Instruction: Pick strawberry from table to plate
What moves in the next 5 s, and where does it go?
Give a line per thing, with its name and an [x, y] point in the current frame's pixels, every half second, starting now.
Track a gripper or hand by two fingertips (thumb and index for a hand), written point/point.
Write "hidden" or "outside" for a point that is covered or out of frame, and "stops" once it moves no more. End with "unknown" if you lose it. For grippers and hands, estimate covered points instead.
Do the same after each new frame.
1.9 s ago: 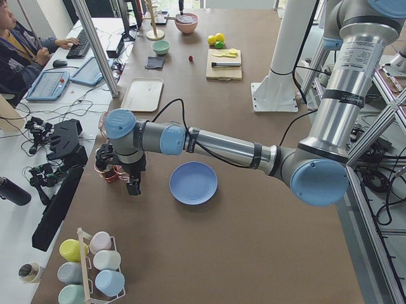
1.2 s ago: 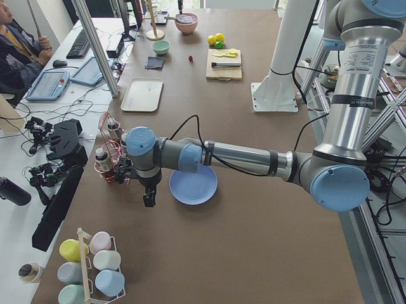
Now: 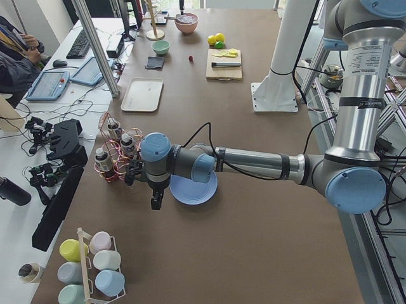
blue plate: [193, 183] [193, 183] [193, 183] [193, 183] [192, 182] [189, 181] [185, 170] [187, 141] [192, 107] [193, 94] [193, 94]
hand on the left: [36, 50]/[40, 54] [39, 49]/[44, 53] [43, 49]/[48, 53] [52, 56]/[57, 59] [57, 58]/[62, 61] [60, 59]/[66, 62] stops
hand on the right: [23, 36]/[27, 37] [28, 38]/[32, 38] [33, 39]/[36, 40] [34, 40]/[37, 41] stops
robot's left gripper: [158, 206]/[163, 185] [163, 199]/[168, 179] [172, 204]/[177, 184] [178, 212]/[182, 195] [182, 211]/[185, 196] [183, 204]/[183, 202] [177, 183]/[178, 182] [178, 137]/[178, 136] [191, 112]/[191, 111] [194, 107]/[194, 106] [192, 110]/[192, 102]
robot's right gripper: [182, 17]/[183, 12] [183, 17]/[183, 13] [185, 22]/[184, 18] [186, 25]/[186, 21] [187, 26]/[186, 22] [187, 26]/[186, 22] [187, 27]/[186, 23] [187, 29]/[186, 25] [188, 31]/[186, 27] [186, 34]/[185, 30] [184, 39]/[183, 35]

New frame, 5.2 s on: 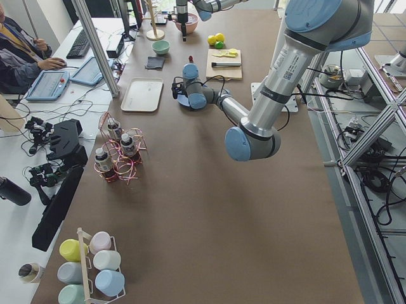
red strawberry: [190, 58] [190, 58] [190, 58] [190, 58] [190, 58] [190, 62] [190, 68] [192, 76] [195, 85] [197, 93] [196, 95]
robot's left gripper: [192, 110]/[191, 101] [190, 114]/[189, 102] [189, 115]/[188, 103] [189, 116]/[188, 104] [189, 117]/[188, 105] [190, 119]/[189, 107] [186, 121]/[185, 108] [176, 137]/[177, 124] [175, 146]/[177, 133] stops
robot's right gripper: [184, 43]/[183, 38] [187, 54]/[185, 49] [188, 59]/[187, 54] [190, 62]/[188, 57] [190, 62]/[189, 59] [189, 62]/[188, 60] [188, 69]/[187, 67] [194, 84]/[194, 82] [197, 94]/[197, 91] [195, 98]/[195, 95] [194, 99]/[194, 93]

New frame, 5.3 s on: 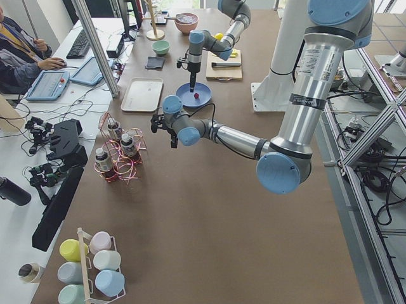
hand on the left: [60, 60]/[66, 63] [60, 60]/[66, 63] [60, 60]/[66, 63] outside outside outside outside outside [43, 54]/[48, 56] [39, 51]/[43, 55] [35, 49]/[39, 53]
hand on the right: [36, 41]/[38, 42] [36, 41]/[38, 42] [36, 41]/[38, 42] [36, 41]/[39, 42] [36, 41]/[39, 42] [36, 41]/[40, 41] [34, 35]/[37, 36] [31, 30]/[34, 31] [31, 27]/[33, 27] [46, 33]/[50, 31] [62, 38]/[68, 35]
robot's left gripper: [175, 147]/[176, 134] [169, 162]/[171, 147] [163, 188]/[169, 172] [166, 197]/[172, 180] [166, 197]/[172, 180] [166, 203]/[171, 184] [168, 214]/[172, 193] [174, 218]/[177, 196] stops
robot's right gripper: [191, 94]/[192, 87] [181, 67]/[181, 61] [178, 39]/[177, 34] [187, 19]/[185, 14] [192, 12]/[189, 7] stops

